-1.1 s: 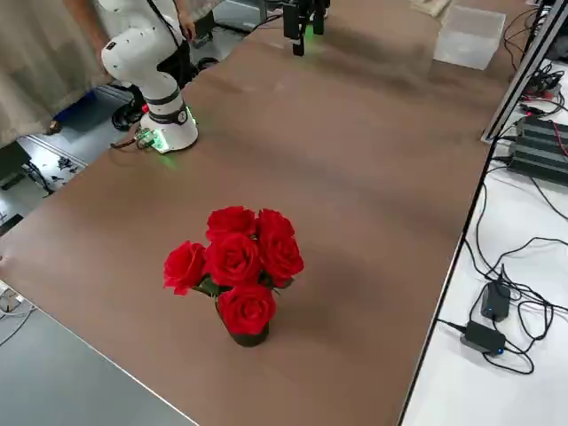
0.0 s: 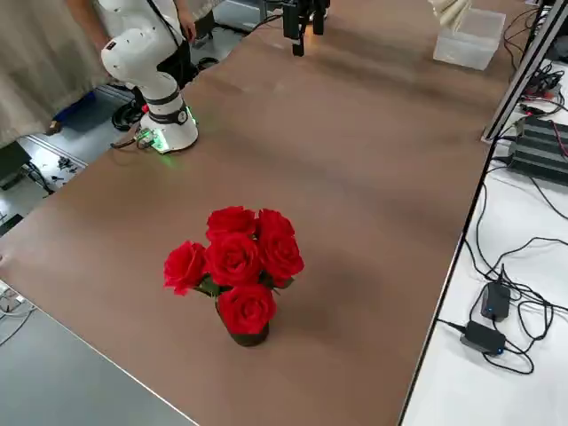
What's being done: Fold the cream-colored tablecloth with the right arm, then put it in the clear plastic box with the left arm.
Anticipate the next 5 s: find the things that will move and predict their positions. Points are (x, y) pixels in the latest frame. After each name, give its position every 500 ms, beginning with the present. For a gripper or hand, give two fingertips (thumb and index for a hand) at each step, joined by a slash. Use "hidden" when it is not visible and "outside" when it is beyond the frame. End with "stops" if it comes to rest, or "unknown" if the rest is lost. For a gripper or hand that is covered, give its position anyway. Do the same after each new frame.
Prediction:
cream-colored tablecloth: (450, 8) (460, 14) (470, 19) (480, 25) (471, 24) (461, 24) (470, 33) (473, 37) (474, 40) stops
robot's left gripper: outside outside (486, 2)/(489, 2) (489, 9)/(492, 9) (476, 8)/(479, 8) (473, 7)/(476, 8) (480, 18)/(483, 18) (482, 22)/(491, 22) (486, 14)/(509, 10) outside outside

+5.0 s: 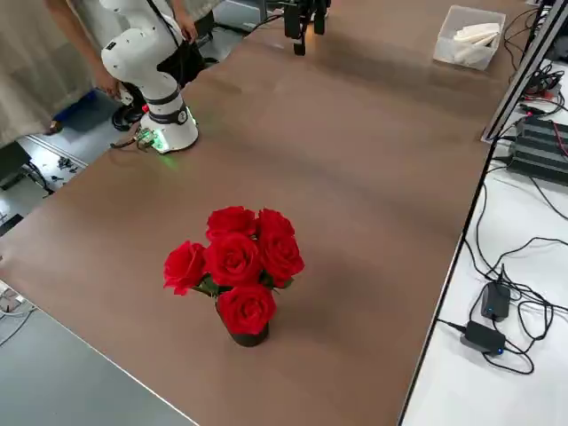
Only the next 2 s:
hand on the right: (186, 38)/(192, 43) (205, 36)/(208, 41) (216, 35)/(219, 41) stops

